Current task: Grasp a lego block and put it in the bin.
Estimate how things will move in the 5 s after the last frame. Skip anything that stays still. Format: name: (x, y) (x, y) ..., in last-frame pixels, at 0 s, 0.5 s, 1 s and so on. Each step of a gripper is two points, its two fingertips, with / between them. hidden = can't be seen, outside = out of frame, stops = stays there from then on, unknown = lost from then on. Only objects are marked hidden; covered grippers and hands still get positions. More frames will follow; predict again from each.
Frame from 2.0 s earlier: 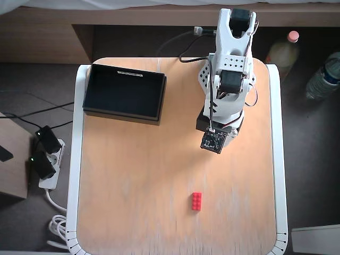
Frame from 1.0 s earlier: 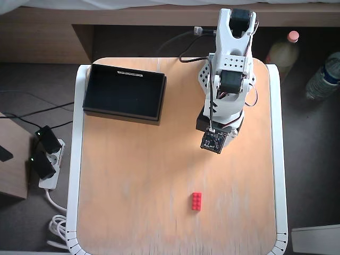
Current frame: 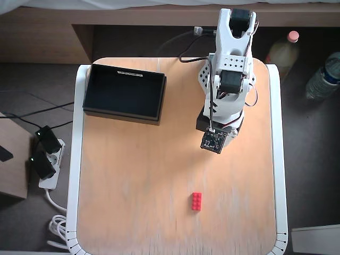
white robot gripper: (212, 148)/(217, 150) (212, 148)/(217, 150) (214, 149)/(219, 150) (213, 150)/(220, 152) (212, 153)/(221, 154) (210, 156)/(221, 157) (203, 171)/(218, 172) (196, 189)/(214, 191) (191, 199)/(211, 202) stops

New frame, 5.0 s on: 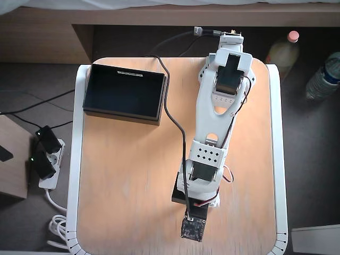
red lego block: hidden hidden hidden hidden hidden (128, 118) (120, 96) (119, 89) (121, 93) (122, 104) (122, 105)
white robot gripper: (191, 200)/(209, 203) (190, 200)/(201, 202) (188, 198)/(198, 200) (170, 186)/(180, 190) (148, 150)/(155, 156) (127, 114)/(130, 123) (121, 92)/(123, 101) (120, 84)/(121, 94) (122, 86)/(123, 97) (123, 87)/(124, 101) (123, 104)/(127, 118)

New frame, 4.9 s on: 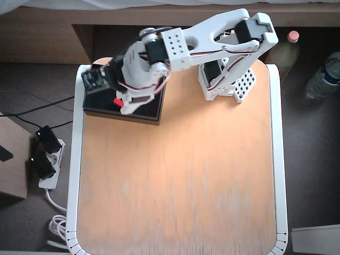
white robot gripper: (120, 97)/(123, 113) (142, 130)/(148, 137) (187, 152)/(193, 153) (201, 155)/(207, 156) (210, 156)/(216, 156) (211, 153)/(218, 154) (213, 149)/(218, 150) stops

